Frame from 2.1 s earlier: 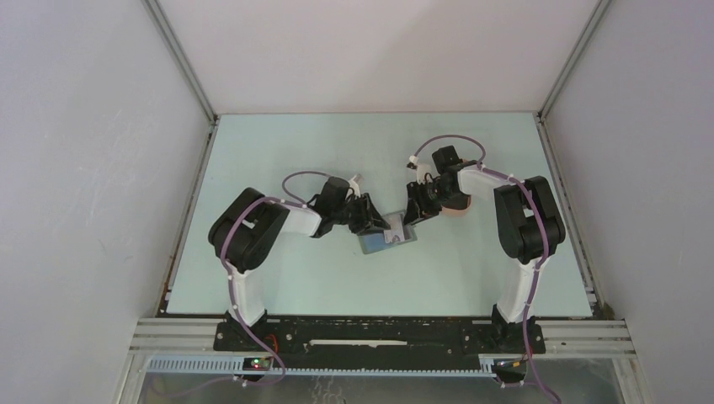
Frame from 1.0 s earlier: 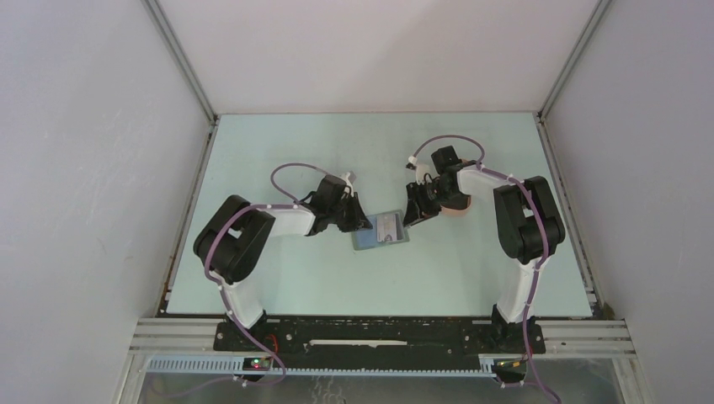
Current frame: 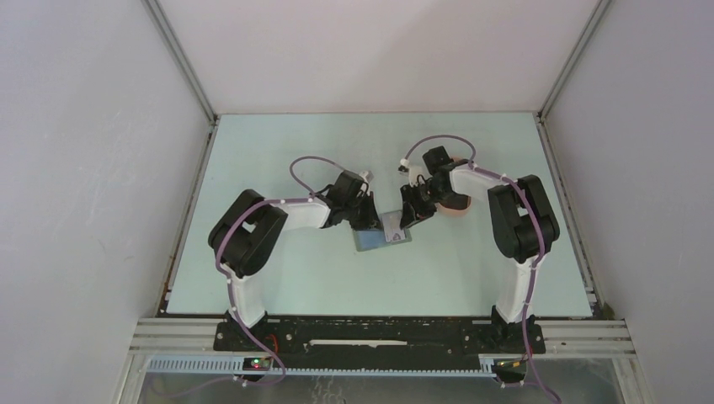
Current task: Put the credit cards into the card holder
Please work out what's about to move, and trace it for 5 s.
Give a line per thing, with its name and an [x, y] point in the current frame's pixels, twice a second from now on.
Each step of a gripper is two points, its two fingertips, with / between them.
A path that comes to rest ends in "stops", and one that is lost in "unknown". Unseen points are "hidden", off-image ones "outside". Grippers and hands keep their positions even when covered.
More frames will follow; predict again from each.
pink oval tray: [454, 186] [454, 186] [454, 186] [454, 186] [454, 186] [453, 189] [447, 201] [443, 209] stops
black credit card: [453, 200] [453, 200] [453, 200] [453, 200] [453, 200] [451, 202] [444, 214] [439, 221] [439, 220] [440, 212] [442, 205]
robot's left gripper: [383, 229]/[383, 229] [372, 214]/[375, 214] [329, 184]/[347, 188] [309, 198]/[337, 201] [324, 203]/[349, 207] [330, 171]/[355, 175] [324, 172]/[349, 175] [322, 171]/[347, 173] [318, 166]/[345, 166] stops
robot's right gripper: [402, 226]/[407, 225] [407, 215]/[412, 212] [424, 191]/[434, 179] [442, 184]/[458, 173] [453, 187]/[461, 182] [451, 198]/[453, 197] [436, 218]/[437, 217] [434, 213]/[442, 206] [436, 224]/[446, 210] [438, 213]/[445, 202] [441, 206]/[452, 193]

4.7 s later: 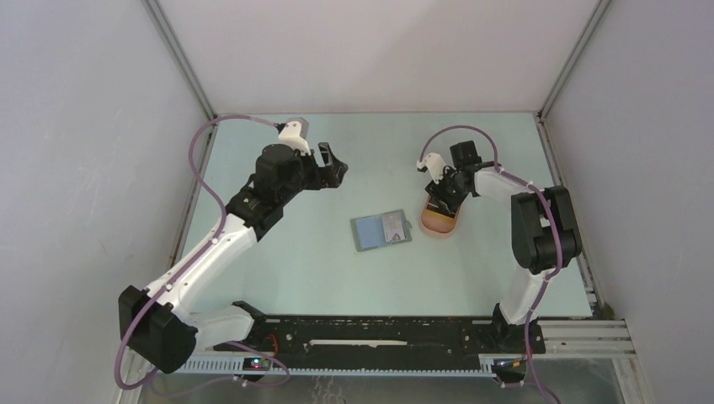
robot's left gripper: [319, 166]/[345, 166] [316, 164]/[343, 164] [305, 163]/[333, 159] [321, 211]/[340, 203] [330, 228]/[344, 218] [338, 238]/[350, 229] [341, 234]/[354, 226] [335, 220]/[349, 214] stops
robot's right gripper: [441, 208]/[449, 197] [441, 200]/[452, 188] [430, 179]/[446, 163] [409, 230]/[419, 222] [392, 232]/[395, 230] [392, 230]/[394, 229] [395, 225]/[401, 217] [407, 229]/[401, 216] [411, 230]/[406, 219] [407, 230]/[405, 227] [407, 229]/[407, 229]

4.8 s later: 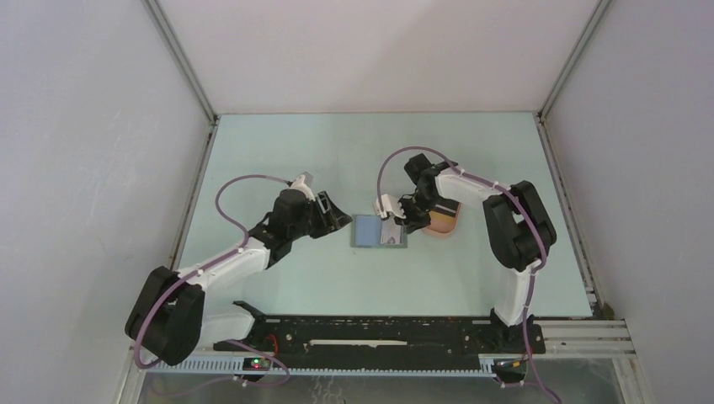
grey card holder: [379, 231] [377, 219] [383, 211] [385, 212] [384, 219] [381, 225] [382, 228] stops
white credit card: [390, 231] [386, 219] [393, 217] [394, 219] [393, 225] [390, 230] [391, 236] stops
robot's left gripper: [337, 224]/[350, 219] [340, 227]/[352, 222] [348, 227]/[358, 223] [379, 222]/[388, 218] [381, 213]/[390, 211] [384, 223]/[389, 221] [384, 229]/[389, 228] [385, 229]/[390, 228] [373, 207]/[381, 206] [361, 220]/[368, 219] [362, 225]/[370, 224]
robot's right gripper: [407, 231]/[407, 231] [405, 220]/[405, 220] [409, 221]/[410, 220] [406, 225]/[406, 225] [406, 230]/[406, 229] [406, 234]/[405, 232] [404, 244]/[402, 240] [411, 257]/[403, 247] [405, 245]/[404, 238] stops

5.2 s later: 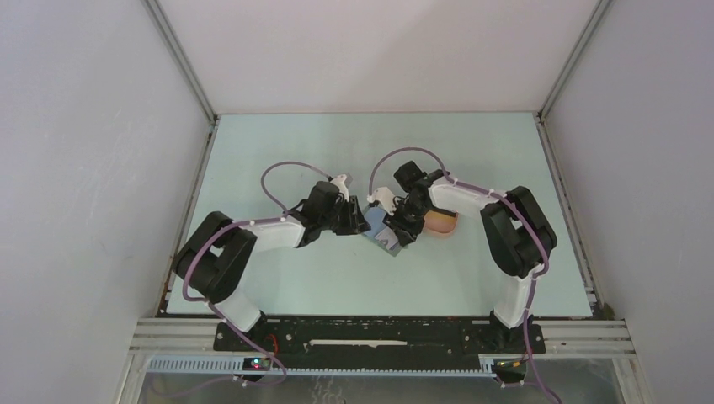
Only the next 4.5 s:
grey card holder: [385, 230] [386, 234] [387, 239] [389, 242] [389, 243] [389, 243] [390, 243] [391, 245] stops
white credit card: [390, 238] [389, 242] [390, 247] [393, 251] [395, 252] [395, 252] [396, 253] [397, 255] stops
robot's left gripper: [362, 228]/[369, 227] [367, 227]/[375, 227] [375, 228]/[382, 228] [380, 232]/[386, 232] [376, 229]/[384, 229] [351, 206]/[366, 206] [360, 225]/[373, 224] [364, 228]/[373, 227] [367, 236]/[375, 235] [371, 236]/[372, 236]
robot's right gripper: [401, 245]/[403, 240] [401, 248]/[401, 248] [401, 255]/[401, 255] [407, 264]/[407, 264] [412, 268]/[405, 256] [401, 261]/[392, 246] [404, 266]/[400, 262] [409, 271]/[409, 271] [413, 275]/[413, 275] [415, 275]/[415, 275]

